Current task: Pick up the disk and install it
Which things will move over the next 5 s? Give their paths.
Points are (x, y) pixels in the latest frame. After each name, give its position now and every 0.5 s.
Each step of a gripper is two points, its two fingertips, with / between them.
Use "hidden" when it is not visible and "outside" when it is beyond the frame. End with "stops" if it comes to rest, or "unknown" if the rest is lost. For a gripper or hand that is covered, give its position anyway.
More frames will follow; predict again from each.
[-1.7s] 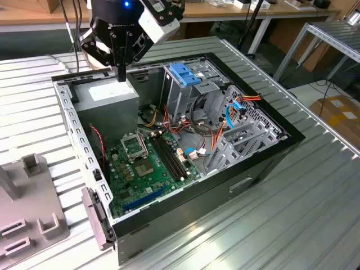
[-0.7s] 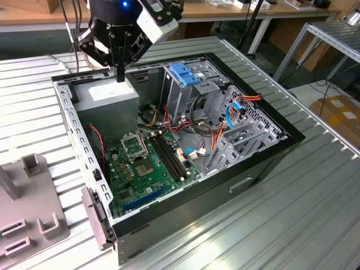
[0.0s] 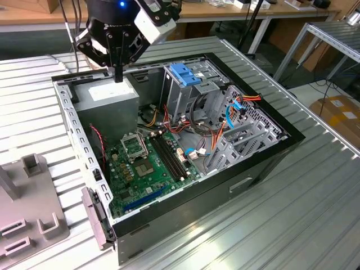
gripper: (118, 82)/(118, 82) (115, 83)/(115, 83) (113, 83)/(113, 83) (112, 83)/(112, 83) (110, 84)/(110, 84) (109, 84)/(109, 84) (107, 84)/(107, 84) stops

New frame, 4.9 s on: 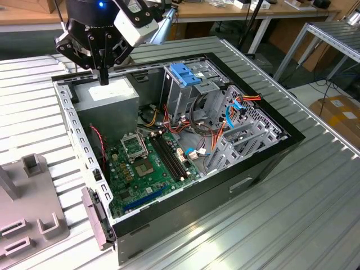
gripper: (104, 85)/(104, 85) (103, 85)/(103, 85) (102, 85)/(102, 85) (100, 86)/(99, 86) (97, 87)/(97, 87) (94, 87)/(94, 87) (93, 88)/(92, 88) (91, 88)/(90, 88) (90, 88)/(89, 88) (89, 88)/(89, 88) (86, 89)/(86, 89)

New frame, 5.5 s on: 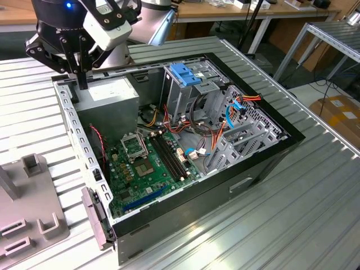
gripper: (84, 89)/(84, 89) (82, 90)/(82, 90) (79, 90)/(79, 91) (77, 91)/(76, 91) (75, 91)/(74, 92) (72, 92)/(72, 92) (69, 93)/(69, 93) (66, 93)/(65, 94) (61, 94)/(61, 94) (58, 95)/(57, 95) (53, 96)/(53, 96)

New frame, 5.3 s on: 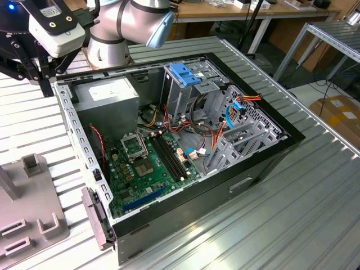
gripper: (50, 97)/(50, 97) (48, 98)/(47, 98) (45, 98)/(45, 98) (40, 99)/(40, 99) (35, 101)/(34, 101) (30, 102)/(30, 102) (24, 103)/(24, 103) (20, 104)/(19, 104) (16, 105)/(15, 105) (10, 106)/(10, 106) (5, 107)/(5, 107)

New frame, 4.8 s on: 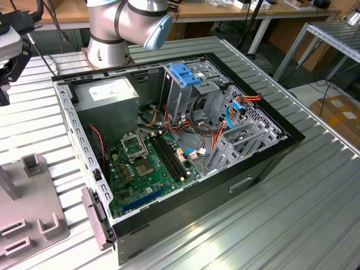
gripper: (7, 107)/(6, 107) (1, 108)/(0, 108) outside outside outside outside outside outside outside outside outside

